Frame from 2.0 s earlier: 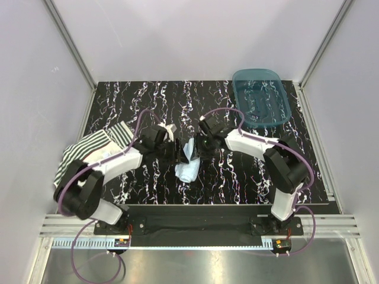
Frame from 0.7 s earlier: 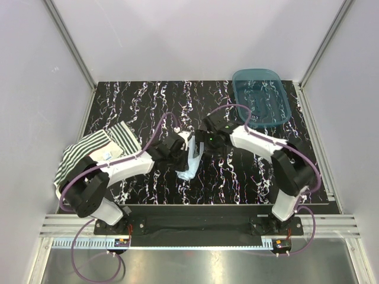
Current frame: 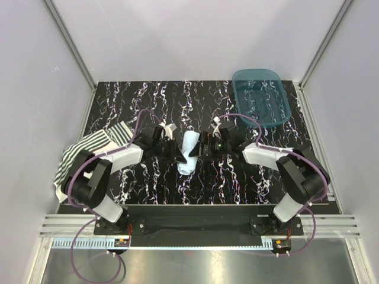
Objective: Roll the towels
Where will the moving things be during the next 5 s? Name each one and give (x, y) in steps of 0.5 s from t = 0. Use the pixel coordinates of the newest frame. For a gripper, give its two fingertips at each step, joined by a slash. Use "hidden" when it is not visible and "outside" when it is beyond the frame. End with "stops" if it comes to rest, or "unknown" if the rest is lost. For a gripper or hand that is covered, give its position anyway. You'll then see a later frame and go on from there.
light blue rolled towel: (188, 153) (187, 154) (187, 153) (186, 149) (225, 102) (253, 78) (255, 89) stops
robot's left gripper: (185, 162)/(187, 162) (183, 164)/(185, 163) (184, 163)/(185, 162) (176, 160)/(185, 157) (149, 143)/(164, 143) (134, 150)/(150, 151) (135, 151)/(151, 152) (136, 151)/(152, 153) (131, 152)/(151, 153) (129, 154)/(149, 152) (137, 150)/(154, 148)
robot's right gripper: (190, 155)/(203, 158) (187, 155)/(200, 157) (185, 154)/(192, 155) (187, 151)/(188, 152) (216, 93)/(217, 94) (253, 80)/(254, 82) (253, 92)/(254, 94) (251, 86)/(257, 97) (252, 89)/(261, 102) (242, 87)/(257, 98) (239, 121)/(253, 129)

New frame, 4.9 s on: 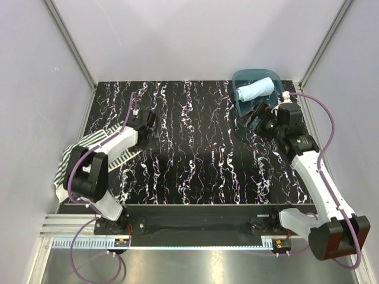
green and white striped towel: (93, 157) (94, 157) (100, 156) (121, 156) (190, 157) (190, 155) (188, 153) stops
robot's left gripper: (137, 151)/(154, 149) (136, 151)/(148, 149) (141, 147)/(141, 147) (171, 125)/(171, 125) (192, 134)/(211, 138) (176, 156)/(193, 161) (197, 160)/(210, 169) (199, 156)/(207, 160) (198, 158)/(211, 167) (199, 159)/(206, 163) (201, 161)/(201, 161)
robot's right gripper: (239, 120)/(253, 129) (239, 127)/(253, 135) (239, 130)/(254, 138) (243, 135)/(259, 143) (247, 136)/(263, 145) (226, 156)/(241, 164) (229, 149)/(245, 157) (232, 149)/(248, 157) stops

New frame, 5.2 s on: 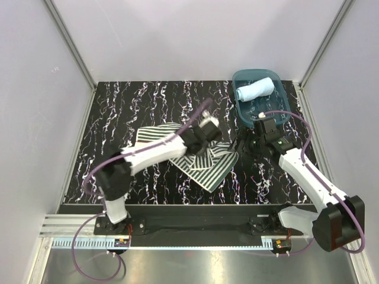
robot's left gripper: (197, 149)/(197, 149) (171, 121)/(171, 121) (169, 128)/(169, 128) (166, 128)/(166, 128) (161, 128)/(161, 128) (154, 133)/(154, 133) (150, 134)/(150, 134) (150, 134)/(150, 134) (150, 134)/(150, 134) (150, 134)/(150, 134) (148, 140)/(148, 140)
robot's right gripper: (228, 150)/(244, 157) (211, 151)/(225, 157) (206, 153)/(218, 159) (215, 155)/(215, 155) (218, 140)/(230, 145) (205, 149)/(222, 149) (205, 153)/(217, 150) (215, 152)/(217, 151) (219, 146)/(219, 146) (210, 147)/(222, 142) (207, 153)/(218, 147)

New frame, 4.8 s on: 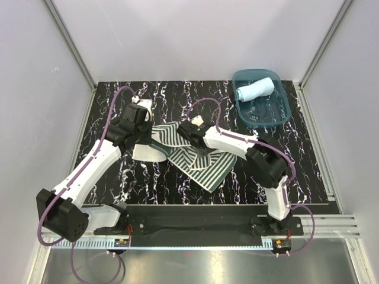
green and white striped towel: (186, 153) (186, 153) (185, 153) (189, 141) (192, 134) (187, 159) (178, 174) (179, 163) (177, 157) (176, 152) (175, 147)
robot's left gripper: (149, 137)/(149, 137) (147, 139)/(147, 139) (148, 139)/(148, 139) (146, 138)/(146, 138) (100, 101)/(100, 101) (50, 140)/(50, 140) (111, 125)/(111, 125) (109, 122)/(109, 122) (107, 112)/(107, 112) (95, 107)/(108, 106) (80, 122)/(100, 113)
robot's right gripper: (208, 152)/(219, 147) (209, 150)/(217, 146) (218, 144)/(221, 143) (226, 134)/(226, 134) (286, 102)/(286, 102) (319, 125)/(319, 125) (243, 124)/(243, 124) (225, 113)/(225, 113) (230, 116)/(233, 116) (227, 115)/(243, 116) (230, 105)/(237, 106)

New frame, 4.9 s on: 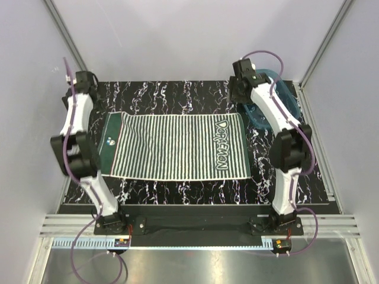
robot's left gripper: (77, 121)/(96, 114) (116, 156)/(128, 142) (104, 168)/(111, 150) (82, 175)/(89, 156) (89, 186)/(93, 171) (89, 179)/(91, 166) (97, 169)/(97, 168) (89, 158)/(89, 158) (90, 156)/(90, 156) (95, 157)/(95, 157) (95, 157)/(95, 157)
robot's right gripper: (230, 102)/(242, 104) (220, 132)/(222, 133) (221, 140)/(225, 141) (224, 135)/(229, 136) (226, 139)/(231, 141) (226, 143)/(232, 145) (227, 143)/(232, 144) (229, 142)/(234, 143) (244, 151)/(255, 156) (248, 172)/(256, 178) (246, 174)/(251, 177)

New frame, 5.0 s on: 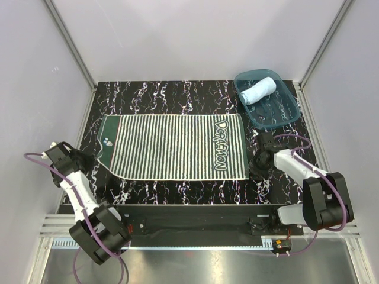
green and white striped towel: (174, 147) (174, 147) (174, 148) (175, 146) (176, 141) (178, 137) (179, 135) stops
robot's left gripper: (95, 157)/(95, 157) (94, 156)/(94, 156) (94, 157)/(94, 157) (89, 150)/(89, 150) (96, 136)/(96, 136) (104, 124)/(104, 124) (101, 116)/(101, 116) (108, 115)/(108, 115) (106, 109)/(111, 106) (91, 114)/(106, 104) (115, 142)/(123, 135)
robot's right gripper: (246, 174)/(251, 177) (246, 176)/(246, 176) (248, 171)/(248, 171) (256, 154)/(256, 154) (250, 132)/(250, 132) (250, 123)/(250, 123) (253, 120)/(253, 120) (253, 119)/(253, 119) (250, 112)/(257, 118) (256, 111)/(265, 118) (246, 136)/(246, 136)

